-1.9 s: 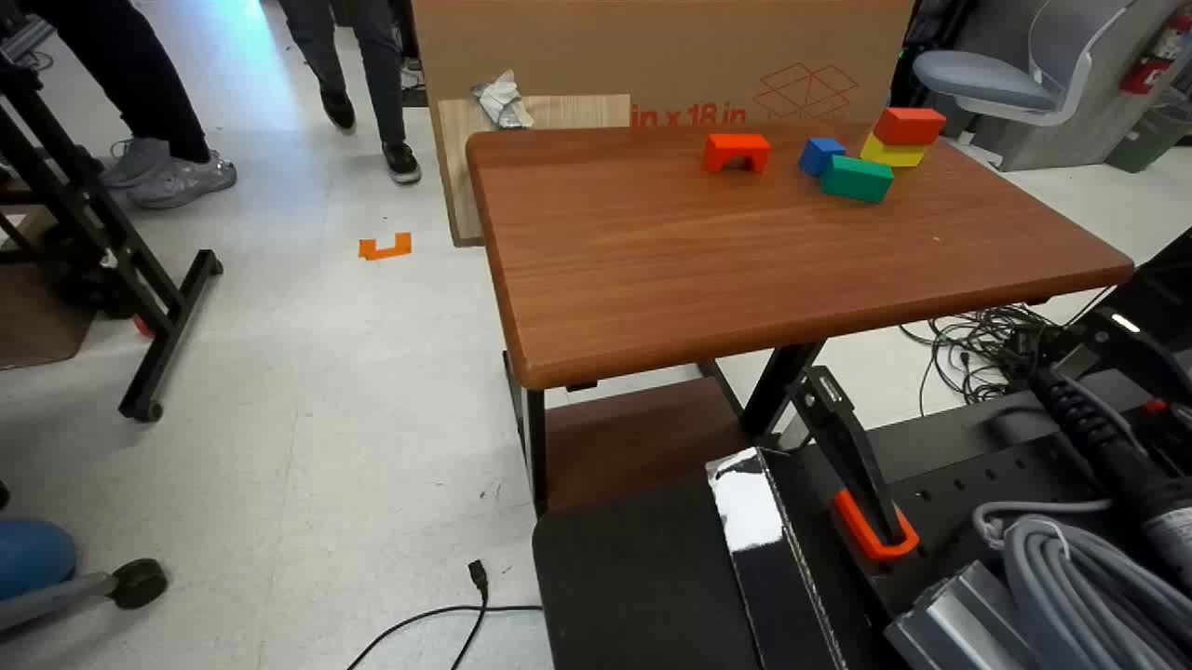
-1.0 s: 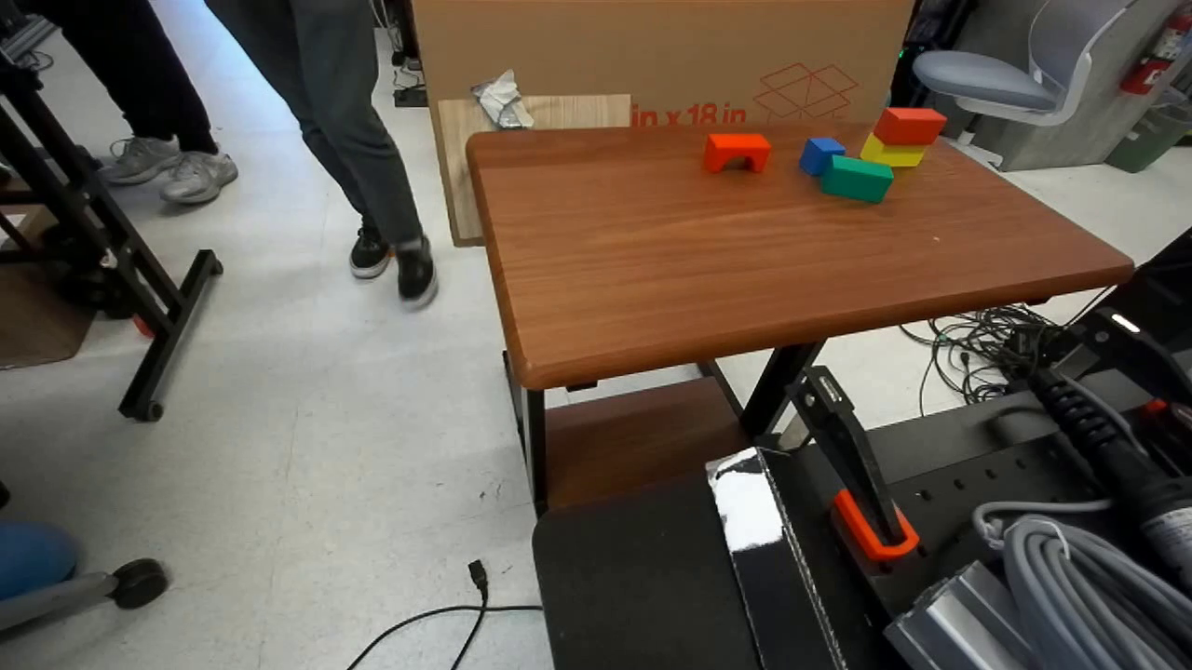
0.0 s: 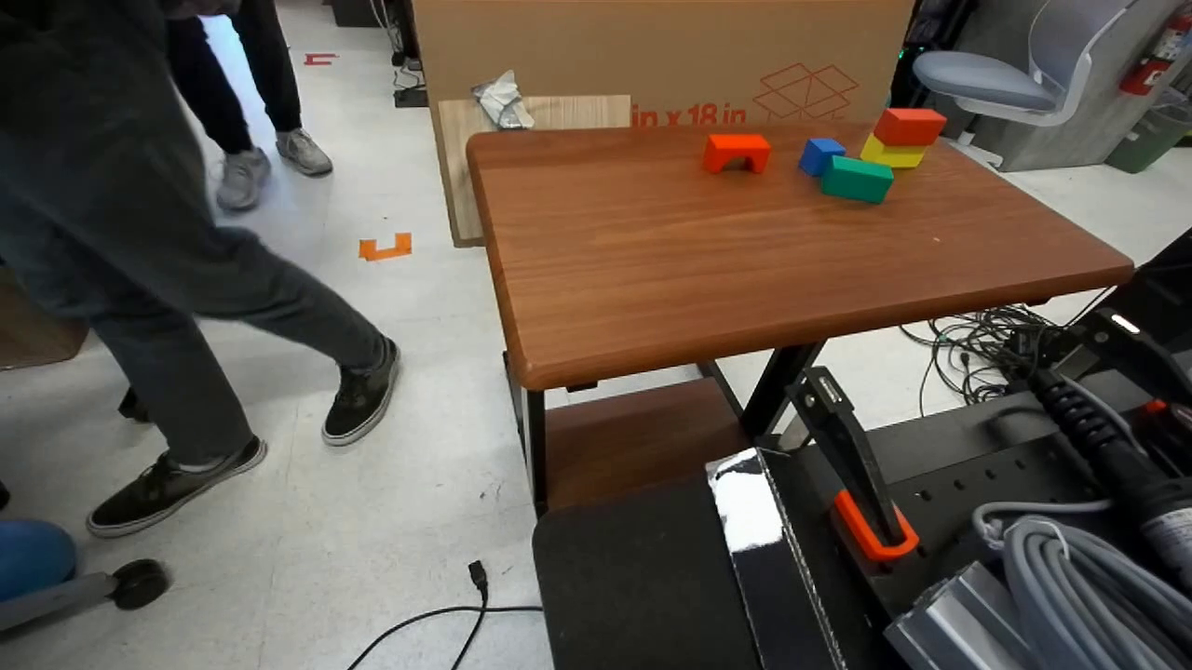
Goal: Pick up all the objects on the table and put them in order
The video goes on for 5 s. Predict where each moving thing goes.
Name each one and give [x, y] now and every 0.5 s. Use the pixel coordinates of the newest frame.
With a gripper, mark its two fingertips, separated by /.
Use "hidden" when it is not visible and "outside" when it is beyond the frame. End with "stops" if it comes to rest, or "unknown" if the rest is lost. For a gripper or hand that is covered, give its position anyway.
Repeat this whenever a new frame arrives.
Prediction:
orange arch block: [738, 153] [738, 153] [738, 153] [738, 153] [738, 153] [738, 153] [738, 153] [741, 151] [777, 114] [821, 69] [899, 55]
gripper: outside [1070, 59]/[962, 41] [919, 30]/[814, 9] [851, 72]/[756, 66] [811, 114]/[724, 112] [792, 147]/[710, 148] [784, 153]/[705, 155] [767, 154]/[713, 156] [771, 133]/[716, 135] [831, 71]/[774, 72] [933, 54]/[875, 55]

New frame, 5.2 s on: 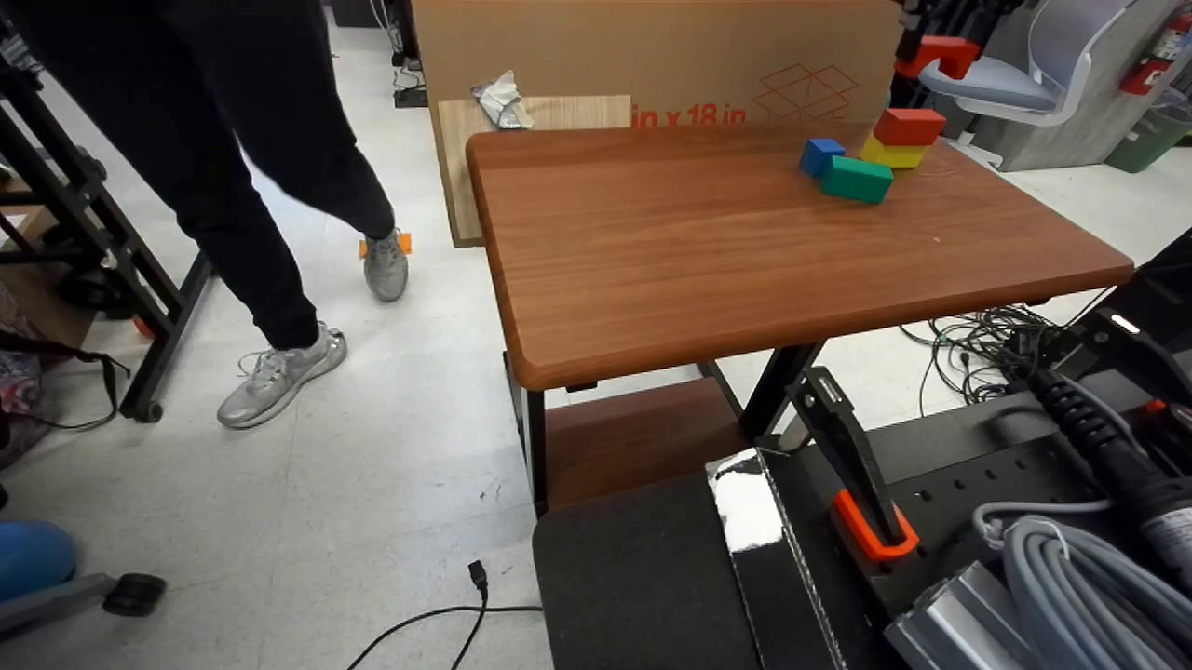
orange arch block: [937, 56] [967, 78] [954, 91] [938, 95] [932, 96] [926, 98] stops
gripper: [969, 59]/[910, 60] [999, 83]/[939, 85] [984, 90]/[927, 93] [962, 98]/[907, 101] [950, 94]/[898, 98] [958, 96]/[895, 102] [977, 55]/[902, 60] [1030, 54]/[941, 56] [963, 168]/[873, 163] [912, 180]/[822, 170] [911, 173]/[823, 164]

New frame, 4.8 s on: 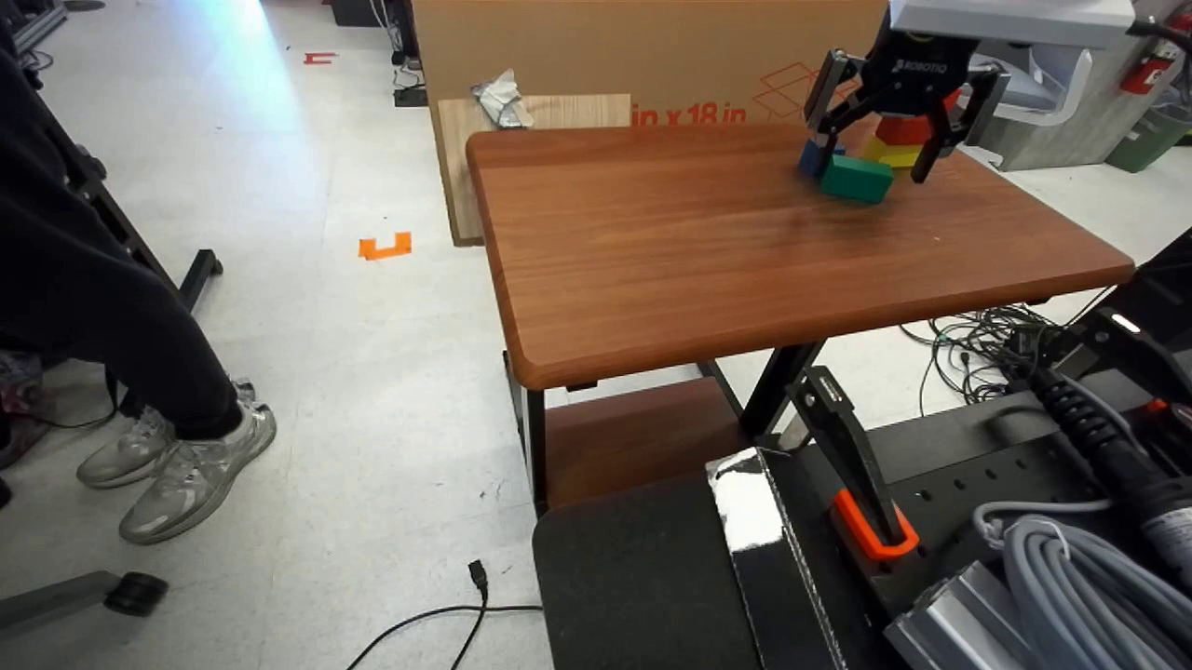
green rectangular block: [857, 179] [855, 179] [890, 130] [928, 79] [970, 43] [985, 32] [967, 50] [958, 47] [942, 57] stops
gripper: [914, 180]/[825, 171] [889, 179]/[820, 172] [884, 178]/[823, 173] [966, 81]/[897, 74] [1042, 27]/[970, 20] [983, 35]/[921, 32] [981, 55]/[924, 55] [976, 46]/[920, 46] [957, 61]/[904, 62] stops

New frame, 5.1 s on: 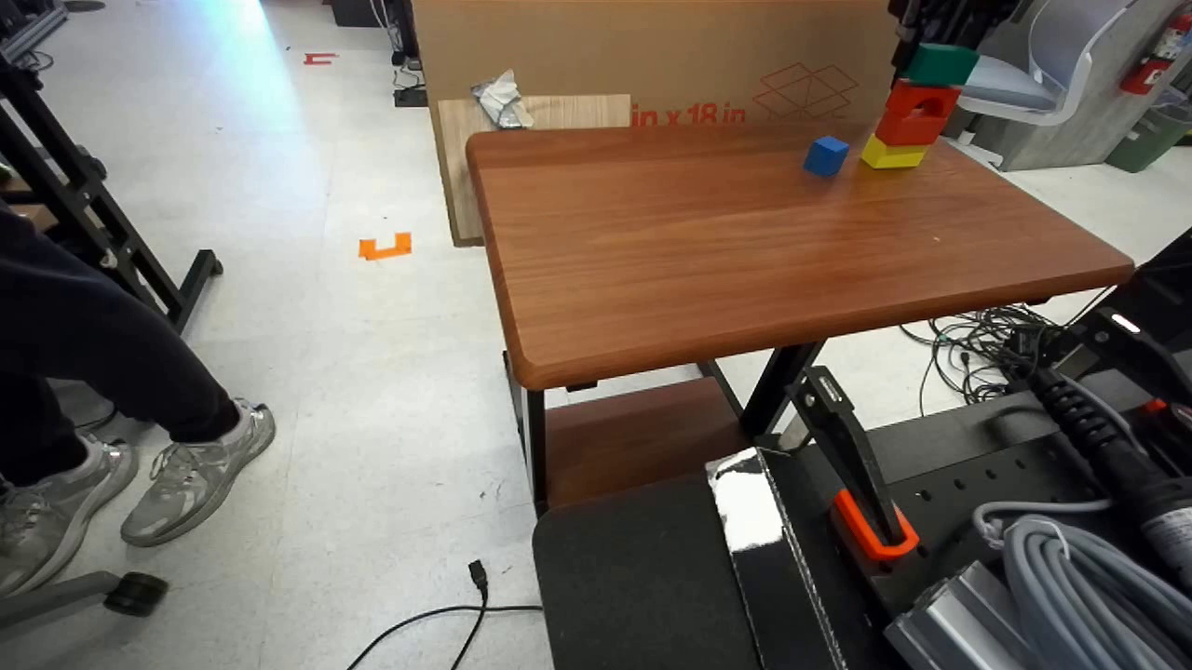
gripper: [955, 68]/[902, 69] [978, 49]/[903, 50] [976, 22]/[899, 22] [974, 18]/[889, 2] [910, 69]/[831, 56] [912, 77]/[842, 90] [884, 104]/[822, 127] [872, 116]/[811, 141] [867, 150]/[808, 175] [867, 149]/[811, 174] [846, 164]/[823, 175]

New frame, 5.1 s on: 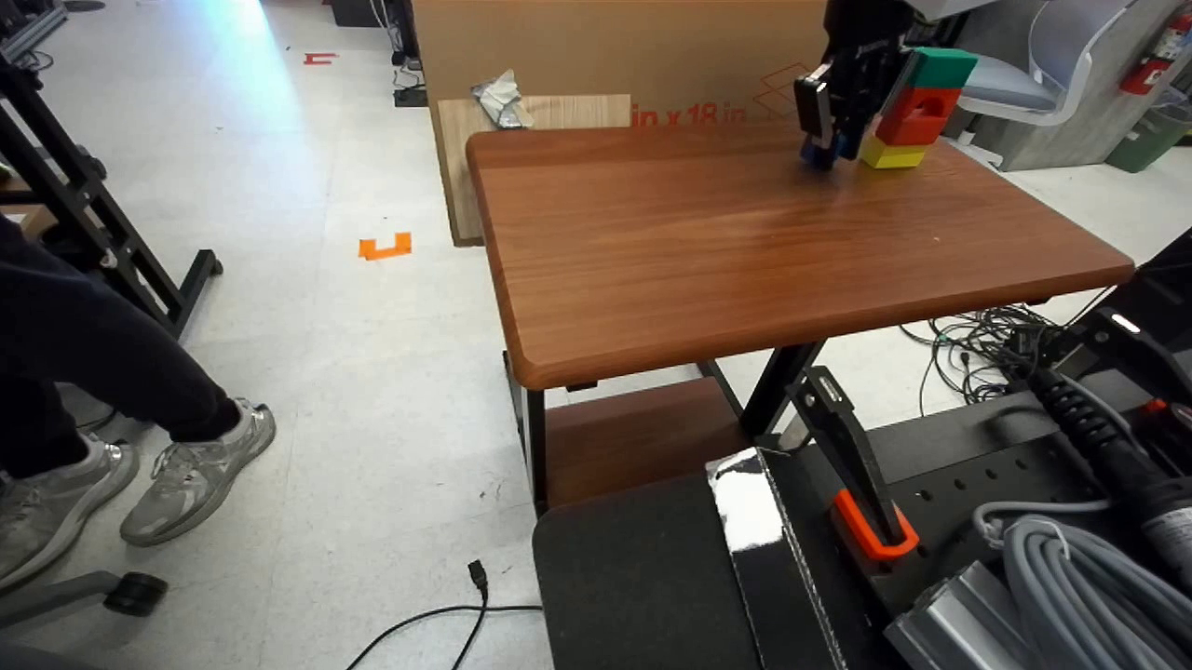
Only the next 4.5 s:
blue cube: [823, 149] [851, 84] [913, 4] hidden [966, 14] [965, 16] [967, 21] [966, 28] [964, 35] [963, 37]
gripper: [846, 159]/[825, 169] [877, 97]/[856, 105] [972, 2]/[950, 0] [1012, 16]/[989, 13] [986, 41]/[961, 37] [983, 39]/[956, 35] [992, 43]/[964, 38] [989, 50]/[959, 45] [1007, 45]/[950, 40] [1046, 3]/outside

